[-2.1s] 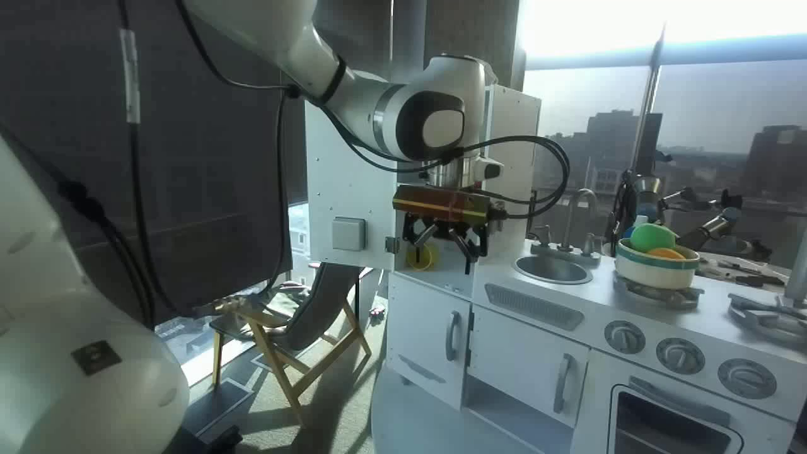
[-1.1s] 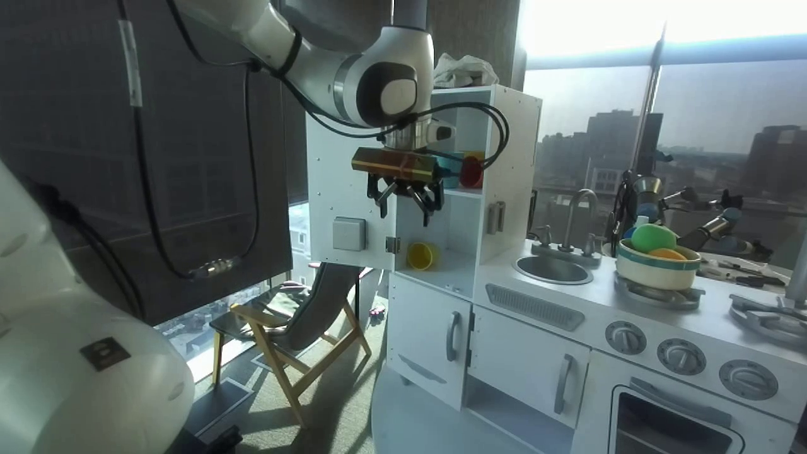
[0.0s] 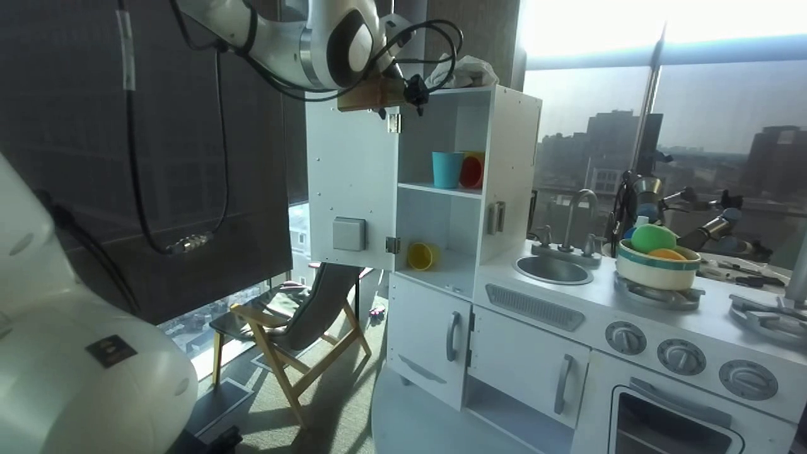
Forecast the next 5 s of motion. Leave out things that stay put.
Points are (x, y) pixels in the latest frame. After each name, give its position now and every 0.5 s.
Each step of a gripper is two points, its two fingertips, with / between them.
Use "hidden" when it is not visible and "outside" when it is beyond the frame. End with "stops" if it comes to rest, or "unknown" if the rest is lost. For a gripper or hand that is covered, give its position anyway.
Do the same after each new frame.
gripper: (419, 113)/(385, 117) (440, 136)/(406, 141) (444, 148)/(410, 154) (455, 153)/(422, 159) (455, 159)/(423, 165) (442, 171)/(426, 173) (436, 168)/(432, 169) (434, 167)/(431, 166) (432, 166)/(428, 164) (421, 165)/(418, 164) (416, 163)/(412, 161)

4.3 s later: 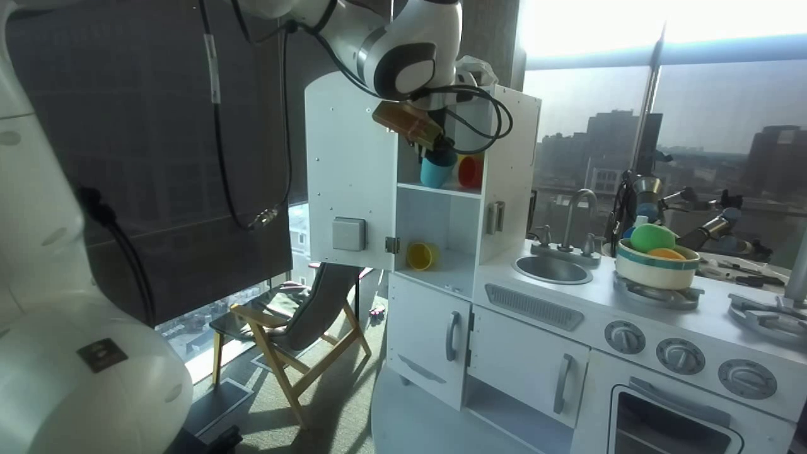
light blue cup: (438, 168) (450, 172) (462, 176) (487, 180) (526, 199) (547, 219) (547, 241) (547, 262) stops
gripper: (426, 165)/(423, 163) (414, 164)/(411, 162) (433, 166)/(430, 164) (475, 173)/(472, 171) (517, 190)/(514, 188) (541, 218)/(538, 216) (546, 247)/(543, 246) (556, 245)/(539, 240) (582, 226)/(541, 220) (620, 201)/(567, 204) (563, 174)/(510, 182)

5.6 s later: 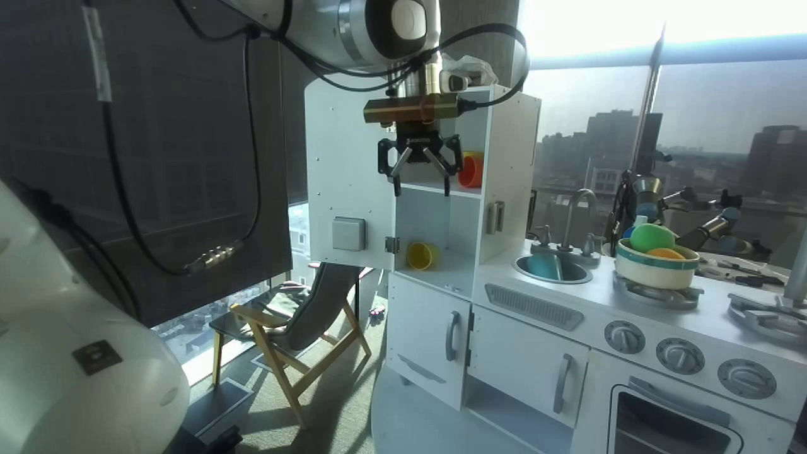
gripper: (448, 195)/(402, 196) (394, 183)/(352, 181) (405, 187)/(366, 185) (415, 173)/(378, 171) (440, 159)/(404, 156) (470, 163)/(435, 159) (481, 163)/(447, 160) (482, 171)/(448, 169) (482, 168)/(457, 168) (477, 173)/(471, 173) (477, 174)/(473, 175)

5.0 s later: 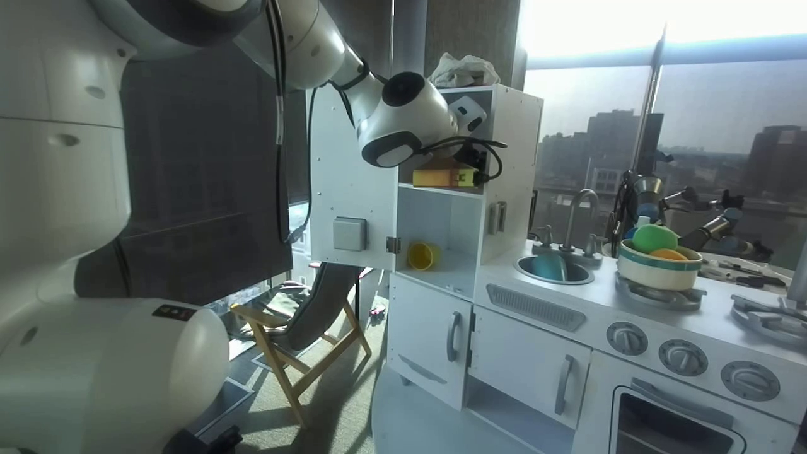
red cup: hidden hidden hidden hidden hidden hidden hidden hidden (458, 176) (465, 183) (480, 193)
gripper: (477, 174)/(473, 175) (471, 176)/(468, 176) (474, 181)/(466, 181) (473, 184)/(449, 184) (467, 178)/(463, 178) (467, 176)/(463, 175) (467, 184)/(463, 183) (457, 181)/(454, 180) (471, 184)/(468, 183) (481, 193)/(478, 192) (493, 202)/(490, 201)

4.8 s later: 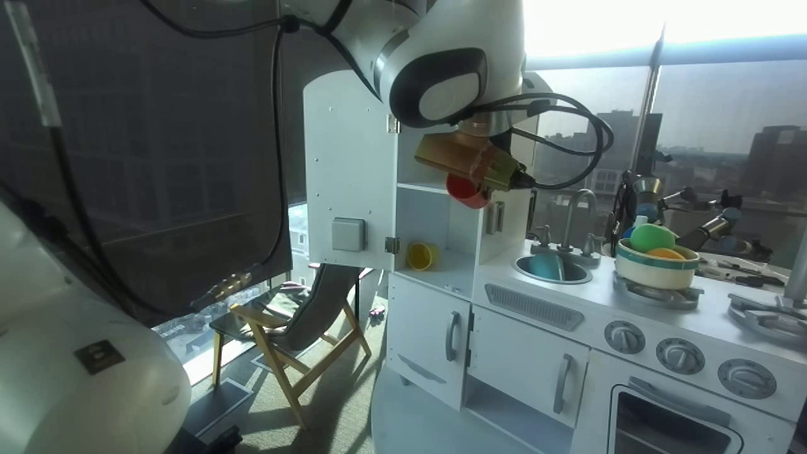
red cup: (469, 188) (497, 201) (520, 214) (534, 228) (549, 242) (548, 250) (542, 250) (533, 252) stops
gripper: (487, 197)/(484, 196) (513, 208)/(510, 207) (542, 223)/(539, 222) (561, 242)/(557, 241) (572, 245)/(567, 244) (583, 250)/(559, 241) (590, 250)/(550, 236) (573, 245)/(534, 230) (552, 239)/(515, 225) (572, 225)/(529, 215) (542, 208)/(493, 202)

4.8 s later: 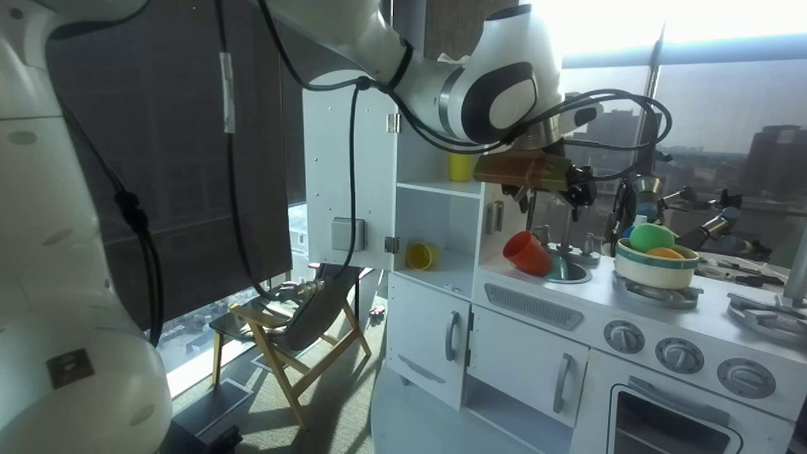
gripper: (575, 217)/(526, 211) (486, 196)/(438, 189) (414, 211)/(369, 202) (408, 228)/(363, 222) (402, 240)/(358, 231) (382, 276)/(344, 257) (380, 269)/(348, 247) (384, 266)/(351, 251) (396, 256)/(364, 243) (416, 256)/(385, 245) (441, 261)/(411, 251)

